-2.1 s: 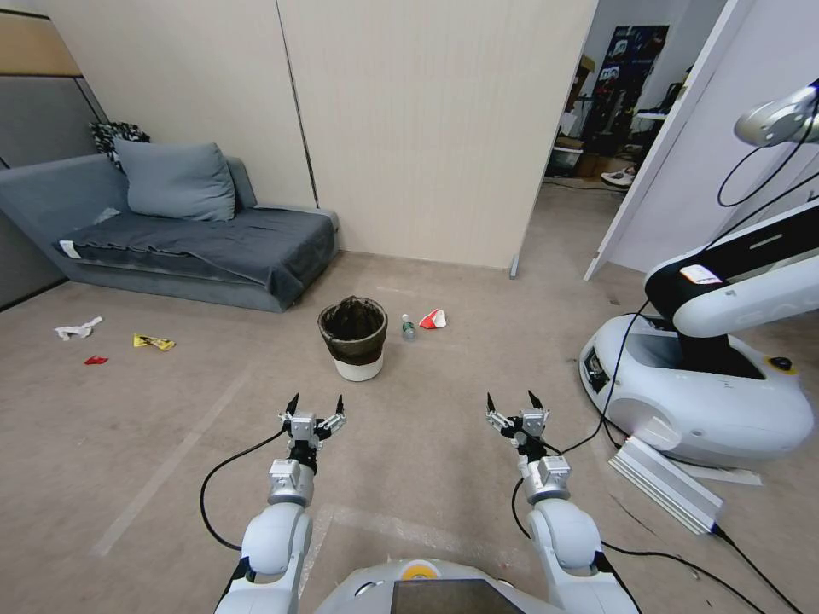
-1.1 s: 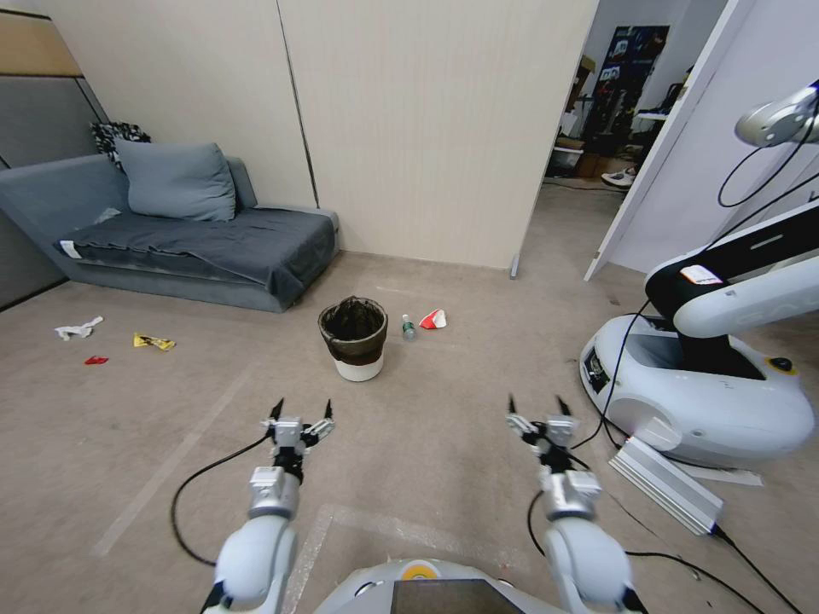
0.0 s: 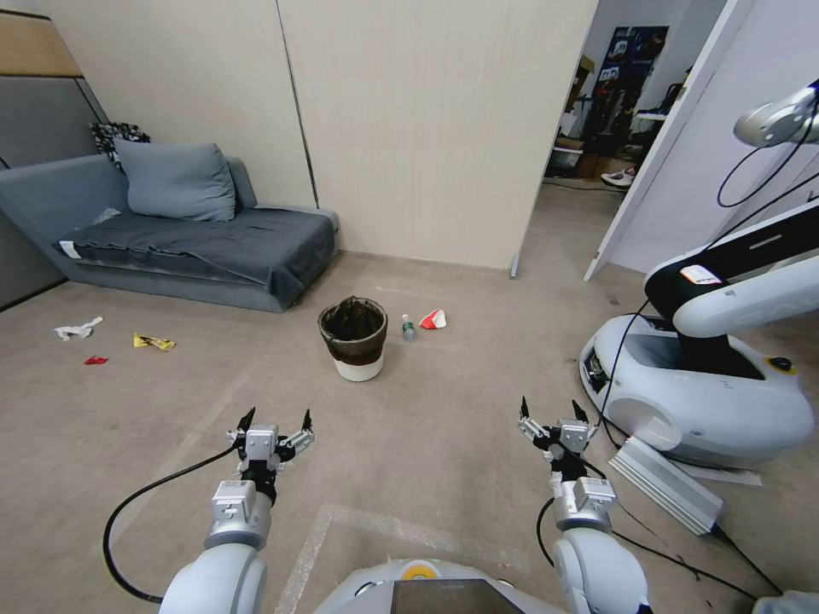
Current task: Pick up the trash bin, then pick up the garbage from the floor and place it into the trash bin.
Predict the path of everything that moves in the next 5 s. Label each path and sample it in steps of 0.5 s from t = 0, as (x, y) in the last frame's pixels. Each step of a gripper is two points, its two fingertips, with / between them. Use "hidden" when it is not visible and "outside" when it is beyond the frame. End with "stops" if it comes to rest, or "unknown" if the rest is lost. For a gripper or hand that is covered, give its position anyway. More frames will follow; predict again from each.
trash bin with black liner: (353, 338) (353, 343) (352, 348) (351, 354) (350, 362) (348, 373) (343, 390) (339, 414) (335, 438) (333, 454) (333, 454)
plastic bottle with green label: (408, 329) (408, 333) (408, 336) (409, 342) (410, 348) (411, 356) (409, 368) (411, 386) (412, 403) (412, 414) (412, 414)
crushed red and white paper cup: (434, 320) (434, 324) (435, 329) (435, 333) (438, 339) (439, 345) (439, 357) (442, 373) (445, 388) (447, 398) (447, 398)
robot's left gripper: (258, 411)/(310, 412) (257, 411)/(310, 412) (256, 411)/(309, 411) (256, 410)/(309, 411) (256, 410)/(309, 411) (257, 410)/(309, 411) (258, 411)/(310, 412) (258, 411)/(311, 412) (259, 412)/(311, 413) (266, 415)/(316, 416) (271, 424)/(316, 422)

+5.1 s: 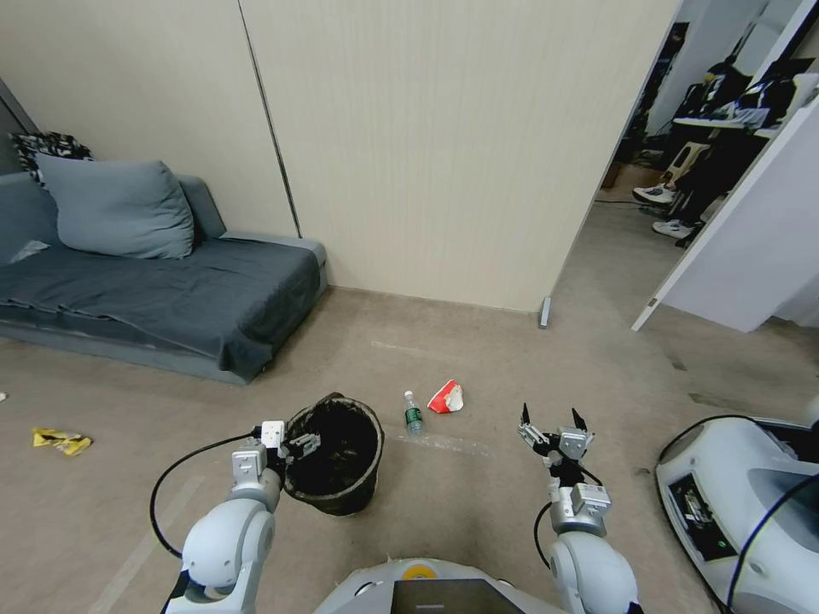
trash bin with black liner: (333, 454) (333, 454) (333, 454) (336, 454) (339, 453) (339, 444) (339, 434) (340, 427) (337, 428) (333, 430) (331, 432)
plastic bottle with green label: (412, 414) (412, 414) (412, 414) (412, 414) (412, 414) (412, 414) (412, 414) (412, 414) (413, 422) (413, 430) (414, 440)
crushed red and white paper cup: (447, 398) (447, 398) (447, 398) (447, 398) (447, 398) (447, 398) (447, 398) (447, 398) (447, 404) (448, 411) (450, 420)
robot's left gripper: (273, 428)/(317, 426) (267, 442)/(310, 436) (263, 449)/(307, 442) (277, 453)/(311, 448) (291, 451)/(304, 449) (297, 446)/(299, 446) (294, 413)/(295, 413) (292, 405)/(293, 405) (289, 405)/(290, 405) (285, 406)/(286, 406) (283, 409)/(284, 409)

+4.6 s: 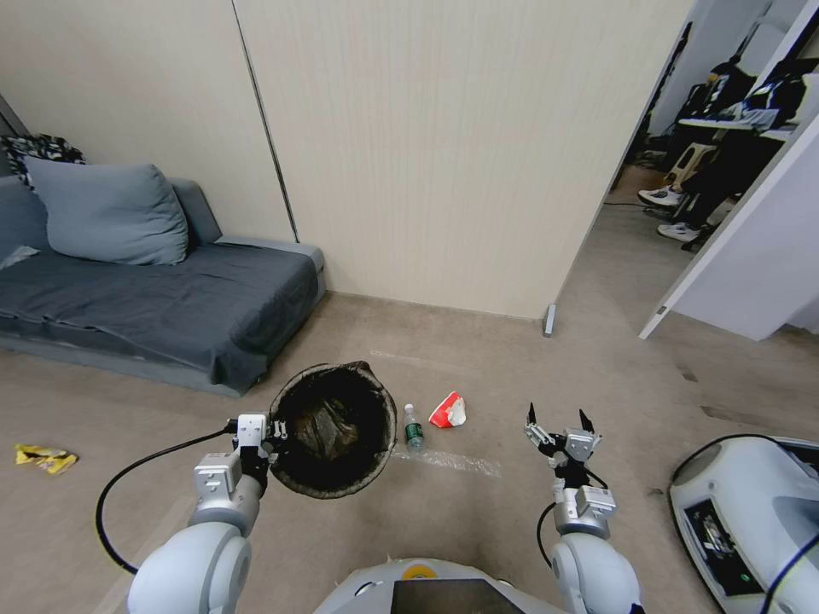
plastic bottle with green label: (413, 431) (415, 443) (415, 458) (416, 471) (416, 471) (416, 471) (416, 471) (418, 471) (424, 473) (427, 474) (430, 471)
crushed red and white paper cup: (448, 412) (450, 422) (452, 436) (454, 446) stops
robot's left gripper: (283, 407)/(284, 407) (283, 409)/(284, 409) (283, 410)/(284, 410) (285, 407)/(286, 407) (291, 405)/(292, 405) (296, 408)/(296, 408) (296, 406)/(297, 406) (300, 401)/(301, 401) stops
robot's right gripper: (579, 413)/(529, 406) (580, 414)/(530, 407) (579, 415)/(530, 408) (559, 421)/(514, 415) (506, 416)/(471, 414) (471, 422)/(440, 424) (438, 438)/(409, 444) (438, 453)/(409, 459) (441, 460)/(412, 467) (440, 461)/(415, 468) (436, 463)/(420, 467)

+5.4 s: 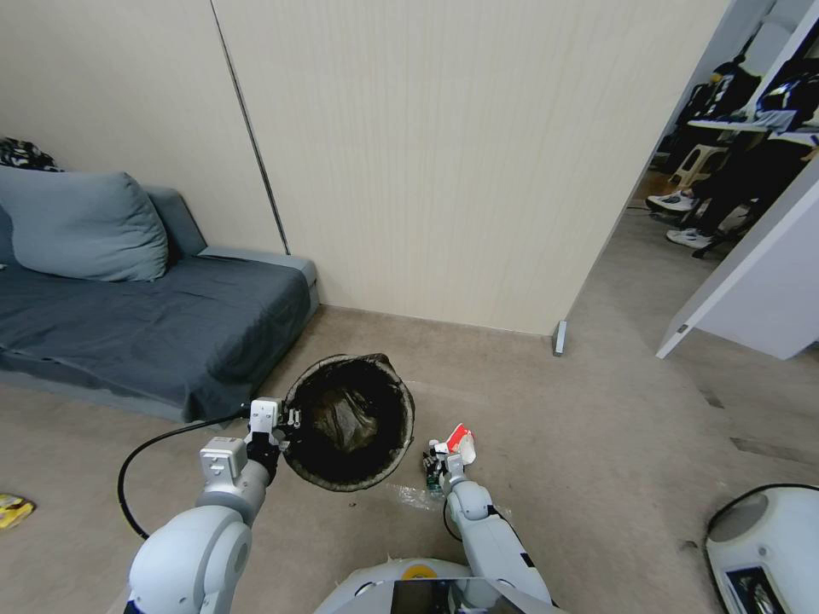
plastic bottle with green label: (433, 469) (444, 420) (453, 379) (427, 357) (383, 363) (347, 404) (346, 432) stops
robot's right gripper: (435, 458)/(424, 461) (441, 408)/(433, 409) (454, 355)/(444, 356) (433, 310)/(422, 312) (364, 323)/(352, 329) (320, 370)/(307, 379) (339, 380)/(307, 403) (363, 358)/(317, 388) (454, 297)/(407, 315) (516, 325)/(473, 322) (500, 388)/(465, 381)

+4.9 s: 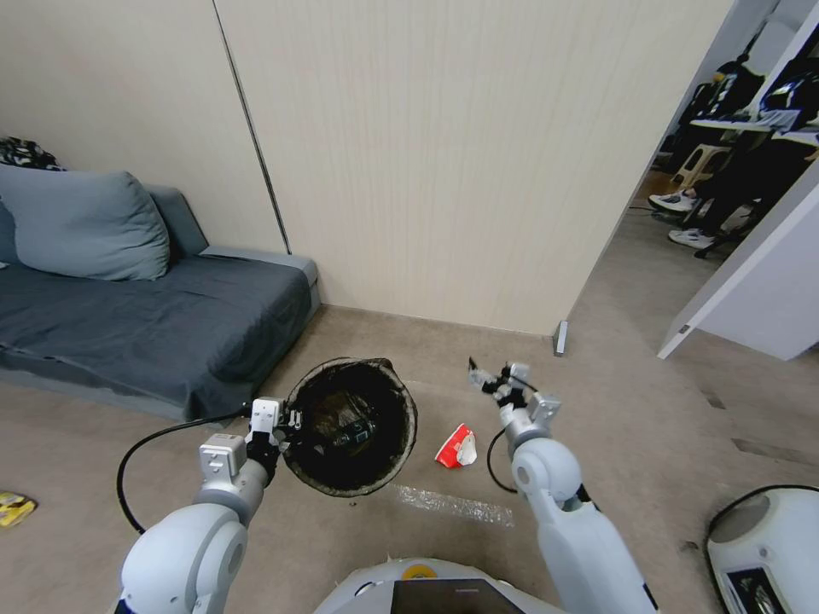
crushed red and white paper cup: (457, 446) (457, 446) (457, 446) (457, 446) (457, 446) (459, 451) (463, 447) (471, 404) (457, 339) (418, 339) (391, 391)
robot's right gripper: (502, 374)/(467, 369) (497, 413)/(464, 405) (495, 441)/(463, 433) (485, 446)/(455, 439) (479, 448)/(451, 442) (473, 453)/(462, 451) (467, 450)/(466, 450) (482, 395)/(482, 395) (469, 322)/(469, 322) (378, 320)/(378, 320) (333, 371)/(333, 372)

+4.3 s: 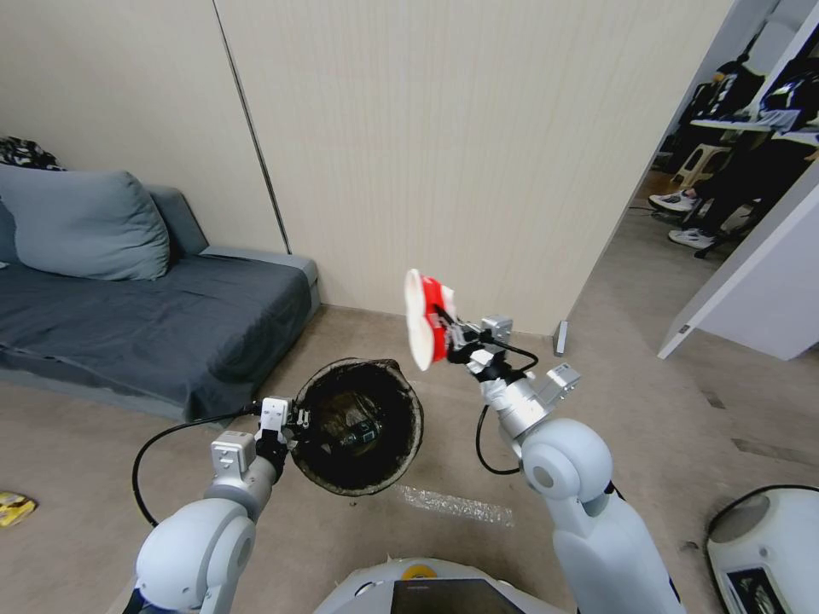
plastic bottle with green label: (356, 434) (355, 434) (354, 435) (352, 435) (351, 434) (348, 432) (347, 436) (347, 438) (347, 442) stops
crushed red and white paper cup: (429, 319) (401, 370) (374, 422) (365, 439) (368, 433) (366, 430) (365, 433) (366, 435) (365, 437) stops
robot's right gripper: (427, 307)/(426, 307) (338, 352)/(338, 352) (349, 377)/(336, 385) (367, 371)/(330, 393) (407, 357)/(362, 380) (487, 349)/(441, 357) (542, 372)/(494, 374) (561, 390)/(512, 389) (567, 395)/(517, 393) (570, 397)/(520, 394) (572, 400)/(522, 395)

